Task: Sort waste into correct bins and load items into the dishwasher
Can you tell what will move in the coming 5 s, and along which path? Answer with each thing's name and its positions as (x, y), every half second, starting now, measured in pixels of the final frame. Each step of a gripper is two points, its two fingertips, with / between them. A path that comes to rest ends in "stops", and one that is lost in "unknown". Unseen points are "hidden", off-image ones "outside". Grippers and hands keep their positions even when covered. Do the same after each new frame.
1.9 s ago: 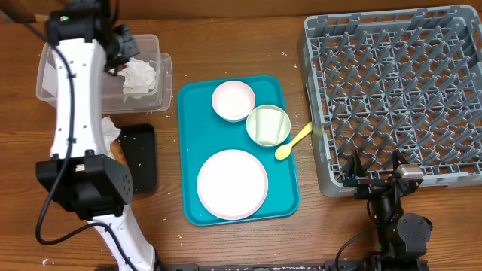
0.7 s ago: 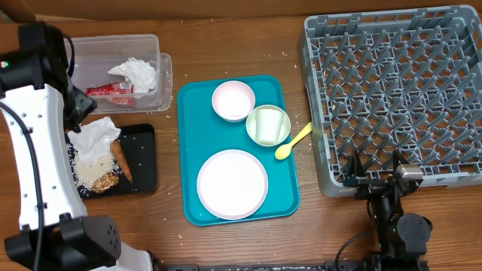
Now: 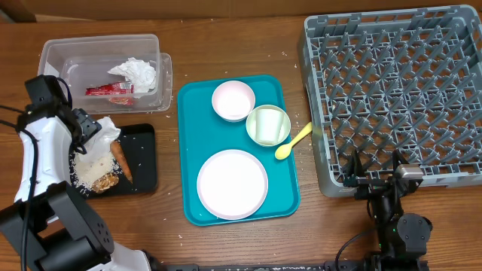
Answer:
crumpled white napkin: (94, 139) (95, 138) (97, 138) (99, 137) (100, 134) (96, 126) (92, 99) (92, 70) (103, 73) stops
robot's left gripper: (67, 151)/(88, 131) (80, 152)/(105, 137) (79, 148)/(103, 135) (87, 146)/(100, 140) (95, 149)/(95, 149) (81, 139)/(81, 139) (85, 111)/(85, 111) (77, 68)/(77, 68) (76, 68)/(100, 52) (39, 111)/(68, 82) (35, 154)/(58, 118)

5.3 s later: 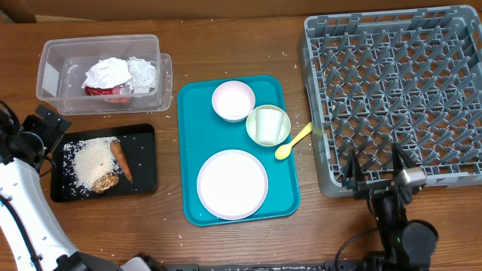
white cup: (268, 126) (268, 126) (268, 126) (268, 126) (268, 126) (268, 126) (269, 125) (271, 125) (273, 123) (276, 118) (283, 103)
robot's right gripper: (349, 150)/(387, 143) (331, 200)/(367, 161) (352, 156)/(392, 122) (312, 88)/(343, 77) (245, 95)/(273, 83) (256, 120)/(284, 107) (255, 127)/(277, 113) (262, 135)/(278, 125) (267, 135)/(276, 131) (269, 134)/(270, 134) (268, 117)/(268, 117)

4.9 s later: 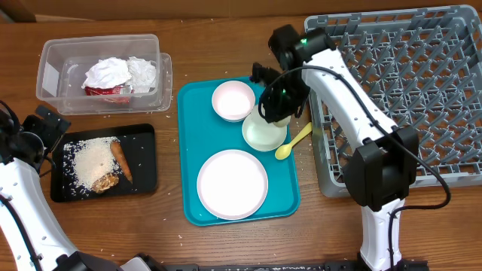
white cup: (279, 114) (297, 56) (371, 34) (412, 24) (404, 34) (403, 41) (414, 42) (416, 54) (413, 62) stops
robot's right gripper: (268, 122)/(269, 122) (307, 62)/(307, 62) (416, 29)/(416, 29) (413, 30)/(413, 30) (407, 36)/(407, 36) (405, 47)/(405, 47) (418, 50)/(418, 51) (421, 60)/(422, 62) (432, 48)/(436, 59) (438, 24)/(439, 25) (435, 41)/(435, 41)

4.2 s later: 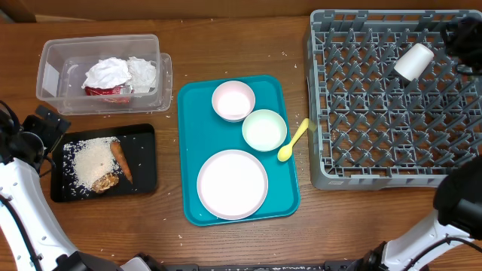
white cup: (413, 62) (412, 63) (411, 65) (410, 66) (411, 65) (411, 65) (410, 66) (410, 66) (410, 66) (408, 67) (407, 69)
robot's right gripper: (442, 26)/(452, 38) (439, 32)/(439, 32) (430, 48)/(430, 48) (425, 56)/(425, 56) (418, 38)/(419, 39) (429, 41)/(430, 42) (418, 54)/(419, 55) (420, 49)/(421, 49) (421, 46)/(421, 46) (414, 60)/(414, 60) (386, 37)/(402, 49)

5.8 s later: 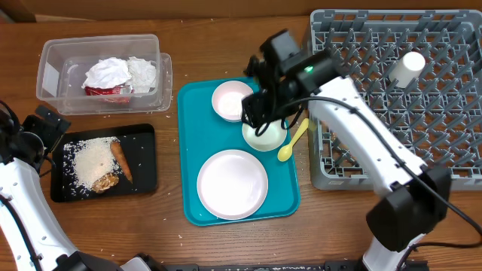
pale green bowl: (264, 130) (264, 130) (264, 131) (264, 136) (259, 132) (278, 108) (348, 74) (397, 74) (393, 86) (401, 101) (407, 112)
robot's right gripper: (244, 121)/(264, 116) (238, 149)/(253, 144) (237, 147)/(248, 145) (243, 146)/(244, 146) (247, 147)/(247, 147) (245, 113)/(245, 113) (367, 53)/(367, 53) (407, 70)/(407, 70) (406, 77)/(406, 77) (413, 80)/(413, 81) (450, 83)/(455, 96)

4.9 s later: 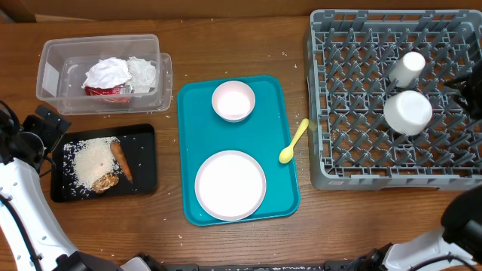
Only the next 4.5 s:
pink bowl: (233, 101) (233, 101) (233, 101) (233, 101) (233, 101) (233, 101) (233, 102) (248, 91) (279, 68) (399, 63)
robot's right gripper: (446, 84)/(451, 96) (386, 66)/(409, 87) (272, 103)/(309, 112) (271, 118)/(306, 130) (223, 105)/(255, 106) (207, 116)/(232, 108) (217, 123)/(231, 117) (227, 127)/(230, 126) (229, 87)/(229, 87) (407, 37)/(407, 37)

